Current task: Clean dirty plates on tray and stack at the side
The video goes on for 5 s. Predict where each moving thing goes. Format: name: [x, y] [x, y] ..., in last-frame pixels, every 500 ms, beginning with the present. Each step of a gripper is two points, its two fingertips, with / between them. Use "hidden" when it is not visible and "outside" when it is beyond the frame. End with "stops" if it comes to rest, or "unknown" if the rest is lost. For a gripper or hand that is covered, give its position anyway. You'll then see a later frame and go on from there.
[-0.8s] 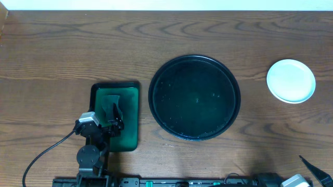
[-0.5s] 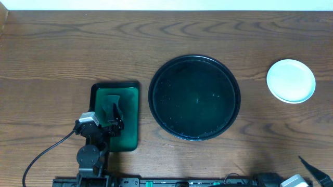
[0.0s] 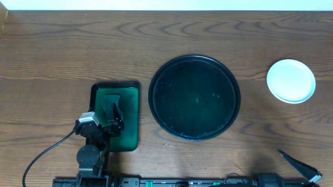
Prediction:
robot's right gripper: [244, 181]/[277, 150] [236, 161]/[270, 139] [227, 134]/[259, 117] [226, 122]/[258, 108] [232, 112]/[264, 99] [232, 112]/[259, 103] stops

